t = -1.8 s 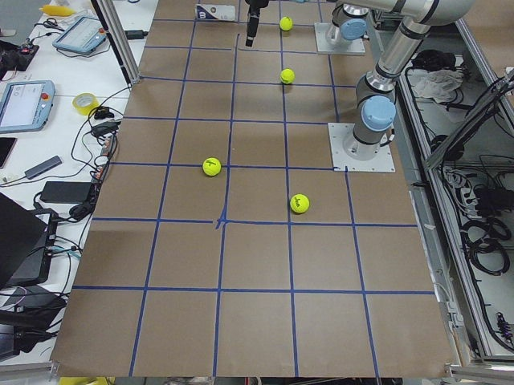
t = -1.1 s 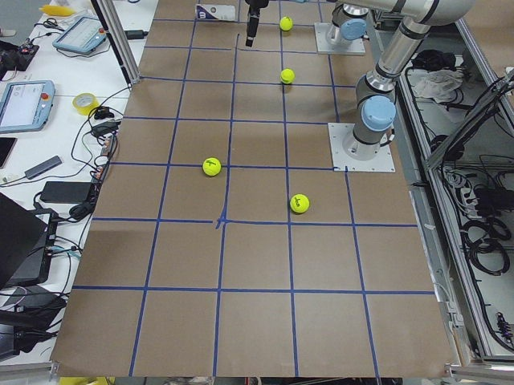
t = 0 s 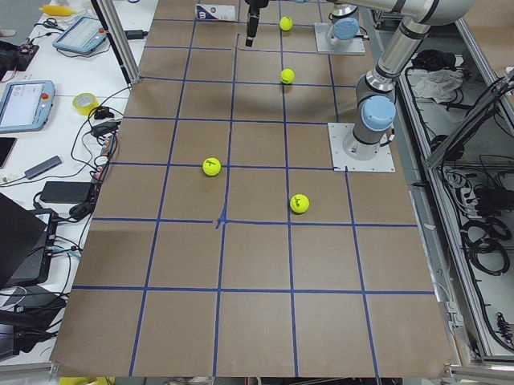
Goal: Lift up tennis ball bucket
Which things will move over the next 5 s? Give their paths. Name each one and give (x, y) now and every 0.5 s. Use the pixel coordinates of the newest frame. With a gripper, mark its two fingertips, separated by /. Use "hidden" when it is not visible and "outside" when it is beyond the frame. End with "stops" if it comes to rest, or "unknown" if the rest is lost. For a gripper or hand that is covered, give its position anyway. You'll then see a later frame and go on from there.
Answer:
clear tennis ball can with white label: (215, 12) (215, 12) (215, 12) (215, 11) (215, 9) (214, 7) (214, 5) (214, 4) (214, 2) (217, 19) (220, 36)
robot's right gripper: outside outside (196, 10)/outside (198, 19)/(198, 8) (202, 24)/(202, 14) (201, 20)/(201, 13) (199, 14)/(199, 7) (198, 12)/(195, 5) (204, 17)/(197, 10) (209, 33)/(198, 27) (219, 53)/(207, 48)

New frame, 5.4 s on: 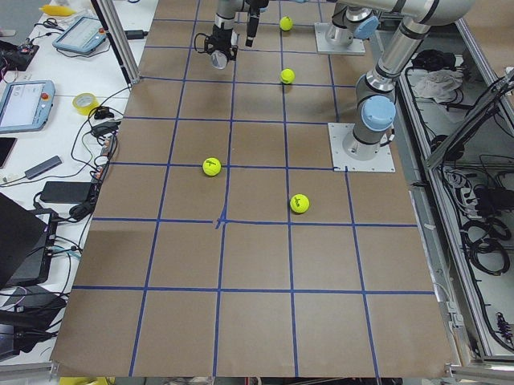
clear tennis ball can with white label: (223, 50) (226, 61) (228, 72) (230, 82) (230, 84) (230, 87) (230, 87) (230, 87) hidden hidden hidden
robot's left gripper: (248, 48)/(249, 35) (249, 48)/(249, 35) (249, 48)/(249, 35) (249, 48)/(249, 35) (249, 48)/(249, 35) (241, 56)/(241, 40) (226, 76)/(228, 57) (222, 92)/(224, 72) (222, 100)/(223, 80) (230, 102)/(230, 82) (230, 97)/(230, 82)
robot's right gripper: (226, 69)/(213, 65) (232, 87)/(219, 83) (234, 95)/(221, 93) (237, 97)/(220, 95) (234, 90)/(215, 87) (226, 64)/(207, 58) (218, 23)/(200, 14) (228, 1)/outside outside outside outside

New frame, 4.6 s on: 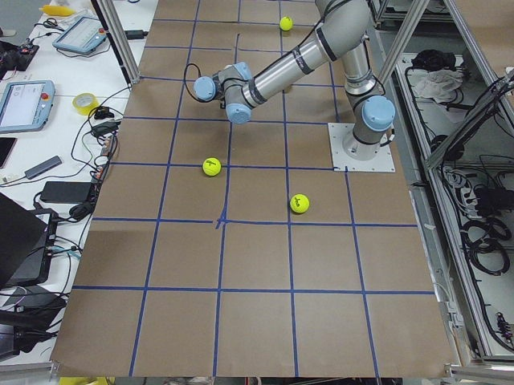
clear tennis ball can with white label: hidden hidden hidden (220, 63) (218, 65) (214, 69) (211, 73) (212, 72) (210, 74) (207, 76) (205, 77)
robot's left gripper: (230, 102)/(230, 82) (230, 95)/(230, 83) (225, 78)/(225, 76) (221, 58)/(220, 56) (211, 56)/(210, 55) (204, 58)/(204, 57) (212, 56)/(212, 56) (216, 52)/(216, 52) (211, 54)/(212, 53) (211, 58)/(212, 55) (206, 53)/(209, 41)

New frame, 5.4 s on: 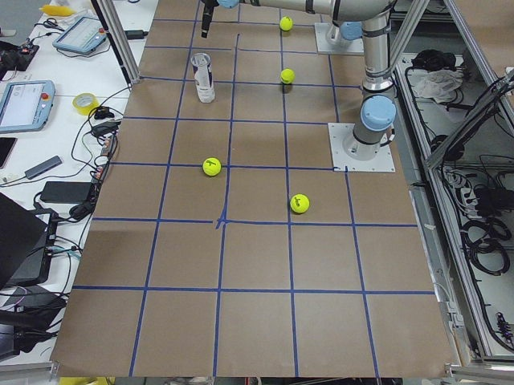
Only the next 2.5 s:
robot's left gripper: (205, 37)/(207, 24) (225, 29)/(227, 16) (247, 42)/(250, 30) (240, 50)/(243, 36) stops

